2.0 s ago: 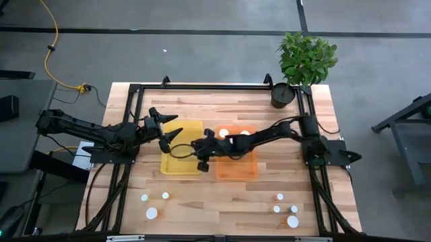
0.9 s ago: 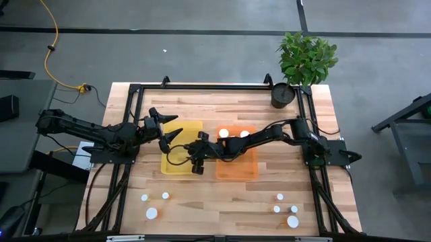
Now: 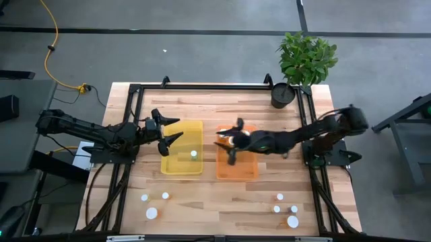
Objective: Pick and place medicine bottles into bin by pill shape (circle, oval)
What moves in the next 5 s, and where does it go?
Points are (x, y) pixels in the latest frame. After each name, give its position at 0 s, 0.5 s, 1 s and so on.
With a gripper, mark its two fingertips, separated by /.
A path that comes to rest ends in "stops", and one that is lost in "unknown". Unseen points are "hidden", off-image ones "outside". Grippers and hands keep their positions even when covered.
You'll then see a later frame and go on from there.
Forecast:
small amber bottle with white cap: (166, 196) (166, 196) (166, 196) (166, 196) (166, 196) hidden hidden hidden hidden (172, 195) (175, 186)
robot's left gripper: (180, 121)/(183, 133) (182, 128)/(182, 142) (182, 130)/(182, 144) (182, 130)/(181, 144) (186, 152)/(184, 165) (173, 188)/(167, 201) (172, 189)/(167, 201) (170, 192)/(166, 200) (169, 194)/(166, 199) (172, 194)/(169, 199) (177, 182)/(176, 188)
robot's right gripper: (216, 141)/(218, 133) (232, 136)/(234, 127) stops

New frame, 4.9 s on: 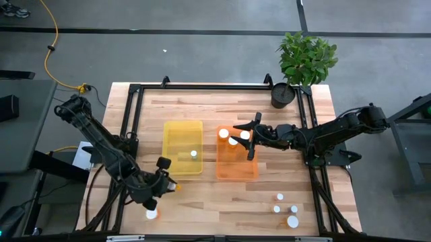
small amber bottle with white cap: (174, 187) (177, 181) (178, 175) (180, 159) (180, 154) (180, 150) stops
robot's left gripper: (177, 184)/(175, 189) (180, 179)/(178, 184) (180, 178)/(178, 183) (182, 150)/(182, 155) (184, 145)/(184, 149) (181, 147)/(182, 151) (181, 146)/(182, 152) (184, 142)/(185, 149) (188, 134)/(188, 142) (182, 137)/(182, 146) (182, 137)/(182, 146)

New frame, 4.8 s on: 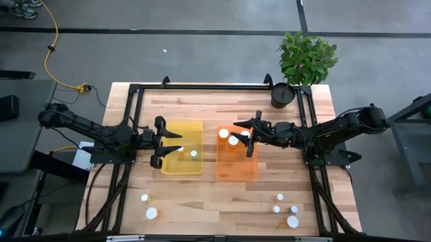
robot's right gripper: (231, 132)/(233, 124) (231, 132)/(233, 124) (231, 132)/(233, 124) (231, 132)/(233, 124) (232, 150)/(232, 141) (257, 178)/(259, 170) (274, 191)/(280, 186) (277, 198)/(282, 193) stops

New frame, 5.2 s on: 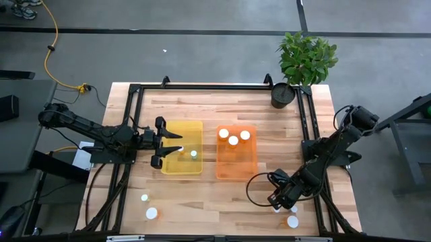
robot's right gripper: (277, 198)/(280, 196) (278, 197)/(281, 195) (281, 192)/(284, 190) (282, 188)/(284, 185) (276, 194)/(279, 186) (276, 195)/(279, 186) (280, 196)/(280, 187) (277, 194)/(277, 185) (269, 193)/(271, 185) stops

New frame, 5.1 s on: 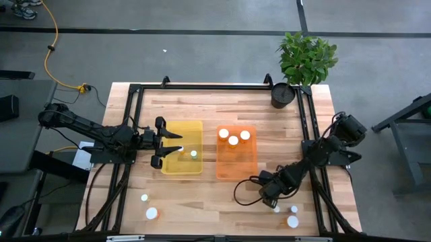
small pink bottle with white cap: hidden hidden hidden (224, 168) (197, 163) (185, 163) stops
robot's right gripper: (268, 192)/(272, 185) (270, 189)/(272, 186) (255, 176)/(256, 171) (217, 174)/(216, 170) (191, 165)/(190, 161) (183, 167)/(182, 163) (184, 167)/(183, 161) (185, 168)/(184, 159) (206, 159)/(204, 149) (226, 148)/(225, 138) (225, 148)/(225, 137)

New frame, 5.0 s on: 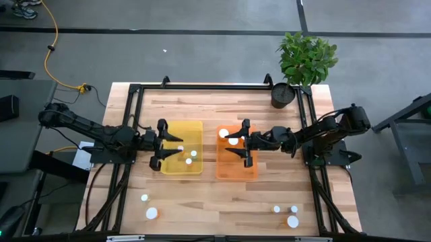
small pale yellow bottle with white cap: (145, 198) hidden hidden hidden hidden hidden hidden (166, 173) hidden hidden hidden
robot's left gripper: (183, 141)/(182, 150) (176, 176)/(170, 189) (154, 191)/(149, 202) (150, 194)/(145, 205) (147, 191)/(142, 202) (148, 192)/(143, 201) (147, 194)/(144, 199) (152, 183)/(150, 189) (170, 157)/(169, 163) (175, 159)/(174, 164) (176, 155)/(175, 160)

